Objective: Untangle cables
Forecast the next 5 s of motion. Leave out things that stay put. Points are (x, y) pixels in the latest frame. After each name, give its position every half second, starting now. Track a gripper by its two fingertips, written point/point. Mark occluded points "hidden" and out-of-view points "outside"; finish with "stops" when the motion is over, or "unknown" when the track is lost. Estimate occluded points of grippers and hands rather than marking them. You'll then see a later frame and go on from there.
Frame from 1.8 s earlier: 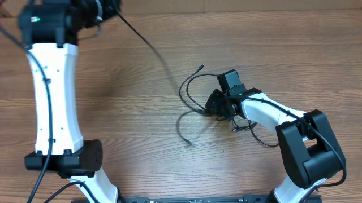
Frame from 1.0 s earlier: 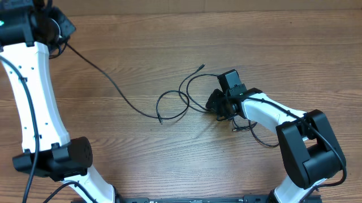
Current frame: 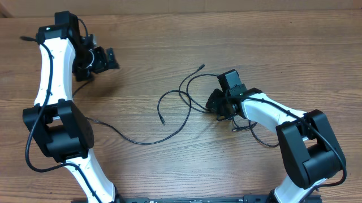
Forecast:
long black cable: (127, 107) (127, 107) (127, 107) (127, 107) (127, 108) (126, 99) (119, 87) (87, 91) (75, 94) stops
thin black cable: (214, 103) (214, 103) (216, 103) (219, 103) (219, 103) (221, 102) (222, 102) (217, 105) stops
robot's left gripper: (99, 77)/(122, 67) (148, 76)/(158, 76) (181, 97)/(190, 99) (188, 108)/(196, 108) (185, 110)/(192, 110) (192, 95)/(192, 95) (157, 58)/(157, 58) (98, 56)/(98, 55) (73, 67)/(73, 67) (56, 96)/(69, 80) (60, 99)/(75, 79)
robot's right gripper: (212, 107)/(212, 107) (212, 107)/(212, 107) (218, 106)/(218, 106) (222, 105)/(222, 105) stops

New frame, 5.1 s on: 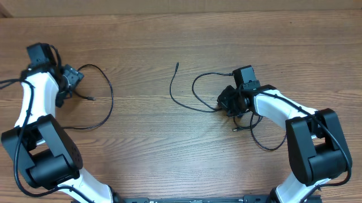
long black cable: (74, 94) (74, 94) (74, 94) (74, 94) (74, 94) (73, 93) (62, 90) (50, 86) (42, 82) stops
robot's left gripper: (63, 99)/(77, 80) (69, 88)/(71, 86) (64, 87)/(76, 75) (84, 88)/(89, 84) (91, 92)/(100, 85) (123, 100)/(132, 95) (109, 108)/(113, 107) (81, 90)/(84, 88) (101, 87)/(105, 84) (128, 87)/(130, 86) (160, 103)/(161, 103)

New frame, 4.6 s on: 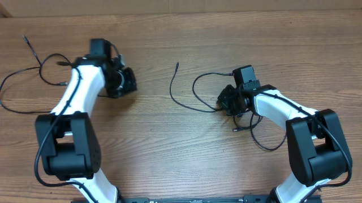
black cable with silver plug: (242, 109) (242, 109) (242, 109) (242, 109) (242, 109) (237, 109) (234, 109) (234, 109) (234, 109) (233, 94) (224, 82)
thin black cable: (217, 105) (217, 105) (217, 105) (217, 105) (217, 105) (213, 106) (212, 107) (212, 107) (212, 107) (210, 105) (209, 103)
robot's left gripper: (137, 89)/(137, 89) (165, 105)/(169, 104) (167, 103)/(173, 103) (167, 103)/(173, 102) (166, 103)/(174, 102) (168, 104)/(178, 104) (194, 83)/(205, 88) (215, 91)/(226, 100) (222, 100)/(222, 101) (227, 76)/(227, 76) (209, 48)/(209, 49)
robot's right gripper: (221, 103)/(222, 105) (219, 106)/(219, 106) (240, 99)/(240, 99) (258, 110)/(259, 110) (240, 121)/(242, 122) (227, 125)/(228, 126) (223, 127)/(223, 127) (244, 113)/(247, 116) (246, 116)/(251, 120) stops

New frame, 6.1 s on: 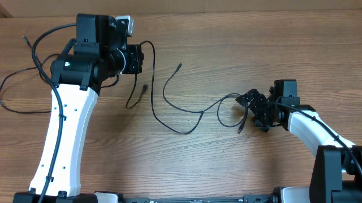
black cable with silver plug: (158, 93) (159, 104) (160, 108) (147, 87) (130, 59) (113, 44) (108, 60) (100, 66) (94, 70) (97, 70) (102, 69)
robot's left gripper: (141, 57)/(141, 57) (143, 73)/(143, 73) (144, 78)/(144, 78) (151, 84)/(151, 84) (128, 21)/(128, 21) (86, 43)/(86, 43) (95, 78)/(95, 78) (74, 89)/(74, 89) (76, 94)/(84, 85) (82, 88)/(100, 69) (105, 80)/(125, 64)

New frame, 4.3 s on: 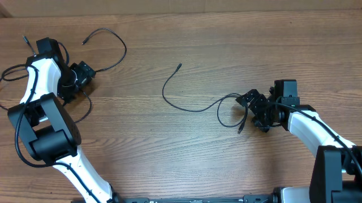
black cable with silver plug: (95, 72) (102, 69) (103, 68) stops
robot's left gripper: (78, 97)/(95, 78) (97, 81)/(116, 65) (107, 80)/(127, 64) stops

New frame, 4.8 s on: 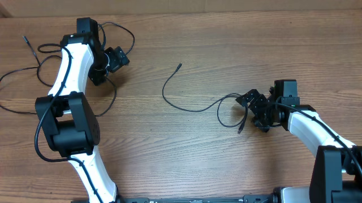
robot's left gripper: (107, 80)/(127, 64) (107, 78)/(127, 62) (121, 83)/(138, 65) (163, 90)/(186, 78) (186, 98)/(210, 96) (206, 98)/(207, 98) (201, 93)/(216, 94) (202, 91)/(219, 97) (208, 94)/(223, 103) (215, 100)/(216, 101) (179, 100)/(179, 100)

